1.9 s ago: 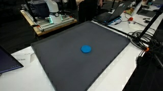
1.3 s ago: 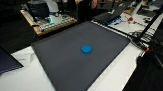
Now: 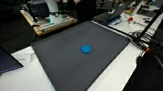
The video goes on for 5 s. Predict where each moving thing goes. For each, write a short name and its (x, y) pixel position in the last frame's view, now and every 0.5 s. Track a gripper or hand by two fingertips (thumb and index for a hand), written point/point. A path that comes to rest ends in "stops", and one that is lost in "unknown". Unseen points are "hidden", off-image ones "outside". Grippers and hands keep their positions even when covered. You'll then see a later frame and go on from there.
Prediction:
teal spoon with black handle: hidden hidden hidden hidden hidden hidden hidden hidden hidden (84, 1) (86, 5)
human hand on the right: outside outside outside outside outside outside outside outside (92, 4)/(91, 7) (99, 4)/(99, 6) (96, 3)/(97, 5)

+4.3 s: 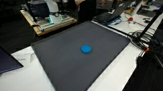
teal spoon with black handle: hidden (84, 2) (87, 8) (90, 14) (92, 23) (95, 31) (95, 40) (94, 45) (94, 47) (95, 47) (96, 46)
human hand on the left: (80, 2)/(78, 4) (79, 2)/(77, 4) (78, 1)/(76, 3) (77, 1)/(74, 3) (77, 1)/(75, 2) (78, 1)/(76, 2) (78, 1)/(76, 2) (80, 0)/(78, 2) stops
human hand on the right: (102, 5)/(101, 7) (97, 3)/(97, 5) (95, 3)/(96, 4) (94, 2)/(95, 4) (95, 3)/(95, 5) (95, 3)/(96, 5) outside (98, 3)/(99, 4) outside (99, 3)/(100, 4) (97, 2)/(98, 4)
gripper: outside outside (85, 3)/(90, 0) (85, 1)/outside (88, 6)/(93, 4) (95, 20)/(99, 20) (96, 31)/(100, 31) (96, 37)/(100, 37) (97, 39)/(100, 40) (97, 40)/(100, 41) (100, 37)/(103, 38)

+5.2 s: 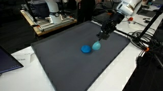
teal spoon with black handle: (97, 45) (98, 43) (96, 41) (92, 40) (91, 42) (90, 45) (90, 49) (90, 49) (89, 50) (88, 51) (88, 52)
human hand on the left: (80, 1)/(78, 2) (78, 1)/(76, 2) (77, 0)/(76, 2) outside outside outside outside outside outside outside (77, 1)/(75, 2)
gripper: (100, 36)/(103, 37) (100, 34)/(103, 33) (96, 32)/(101, 31) (90, 34)/(95, 31) (86, 37)/(91, 33) (84, 42)/(89, 38) (83, 48)/(88, 43) (83, 48)/(87, 44) (82, 50)/(86, 45) (79, 52)/(83, 47) (79, 52)/(83, 47)

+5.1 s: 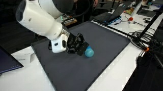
teal spoon with black handle: (88, 52) (89, 47) (87, 45) (86, 44) (87, 44) (88, 43) (89, 40) (88, 35) (87, 30) stops
gripper: (80, 51)/(84, 47) (80, 45)/(84, 40) (79, 40)/(83, 36) (79, 39)/(83, 36) (80, 38)/(84, 35) (83, 36)/(86, 34) (83, 36)/(86, 34) (82, 31)/(86, 29) (81, 23)/(85, 20) (81, 21)/(85, 18) (80, 24)/(84, 21)

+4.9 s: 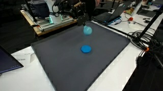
blue play dough disc: (86, 49) (86, 49) (86, 49) (86, 49) (86, 49) (85, 49) (82, 48) (79, 45) (77, 41) (76, 38) (77, 37)
teal spoon with black handle: (87, 30) (85, 37) (87, 39) (88, 40) (86, 45) (84, 45) (82, 43) (79, 41) (77, 38) (76, 35) (78, 33)
gripper: (80, 23)/(84, 20) (79, 30)/(83, 28) (81, 33)/(85, 30) (82, 34)/(86, 31) (81, 39)/(84, 36) (80, 39)/(83, 36) (77, 37)/(81, 35) (75, 35)/(79, 33) (74, 33)/(78, 31) (73, 30)/(77, 28) (75, 28)/(78, 26)

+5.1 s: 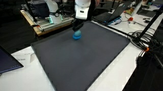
blue play dough disc: (77, 36) (81, 37) (83, 39) (85, 42) stops
teal spoon with black handle: (78, 33) (81, 32) (85, 33) (89, 33) (92, 32) (94, 31) (94, 31) (95, 31) (97, 31) (96, 34) (94, 35)
gripper: (75, 28)/(79, 26) (78, 27)/(82, 25) (82, 27)/(86, 24) (86, 27)/(90, 24) (90, 24)/(94, 22) (94, 22)/(97, 21) (94, 22)/(97, 21) (96, 21)/(99, 21) (100, 22)/(102, 23) (100, 25)/(102, 27) (98, 27)/(100, 30)

